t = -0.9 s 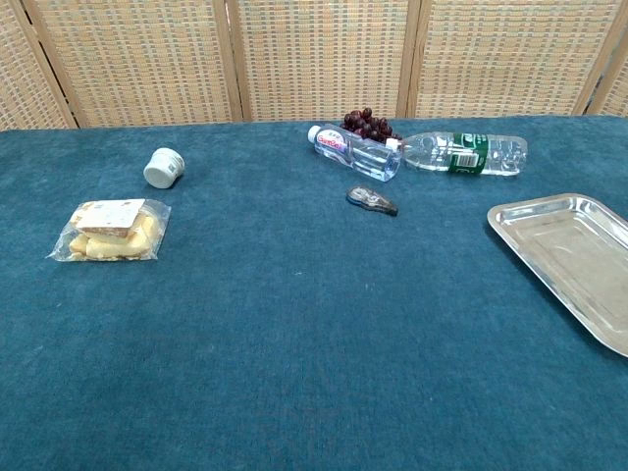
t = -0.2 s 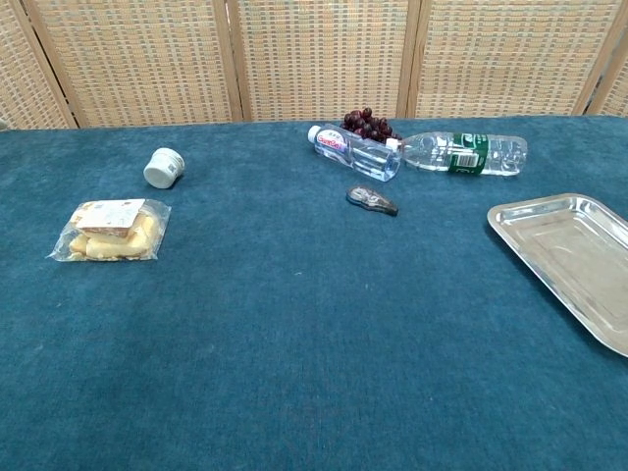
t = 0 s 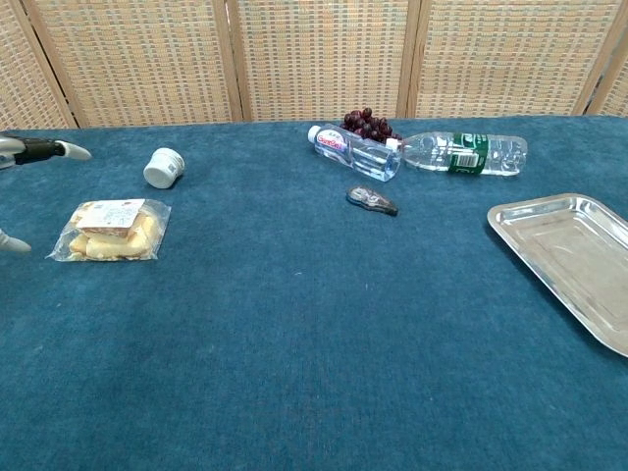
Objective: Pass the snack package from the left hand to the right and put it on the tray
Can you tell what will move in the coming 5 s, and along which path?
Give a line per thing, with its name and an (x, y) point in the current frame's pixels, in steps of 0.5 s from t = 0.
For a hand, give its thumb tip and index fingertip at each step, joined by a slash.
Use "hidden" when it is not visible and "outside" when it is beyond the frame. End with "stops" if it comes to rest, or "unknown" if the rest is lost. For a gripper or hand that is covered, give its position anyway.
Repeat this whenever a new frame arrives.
clear snack package: (112, 231) (109, 235) (142, 208) (294, 225) (345, 279) (345, 279) (345, 279) (349, 275) (360, 258) (414, 221) (558, 197)
left robot hand: (29, 248)/(90, 156) (74, 252)/(118, 196) (117, 224)/(151, 174) (261, 228)/(310, 168) (255, 222)/(307, 121) (24, 136)/(41, 12) outside outside outside outside outside
right robot hand: outside outside outside outside outside (598, 172)/(532, 98) (449, 248)/(342, 210) (367, 287)/(248, 274) (382, 266)/(301, 260) (434, 230)/(360, 218) (584, 206)/(499, 184)

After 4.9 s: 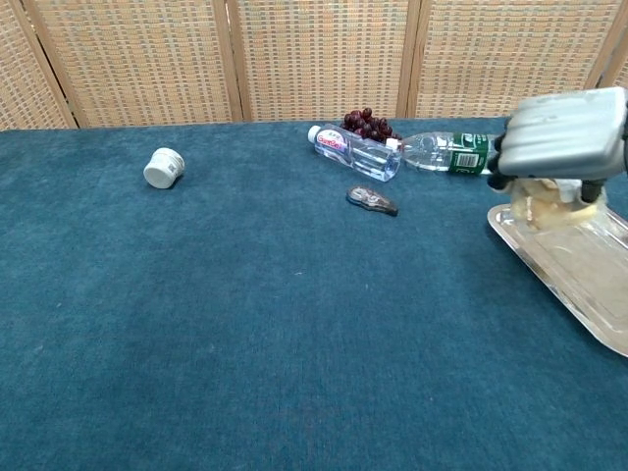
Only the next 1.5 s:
clear snack package: (555, 192) (567, 215) (577, 234) (577, 234)
right robot hand: (579, 204)/(498, 189) (605, 211)/(502, 164) (625, 217)/(505, 144) outside

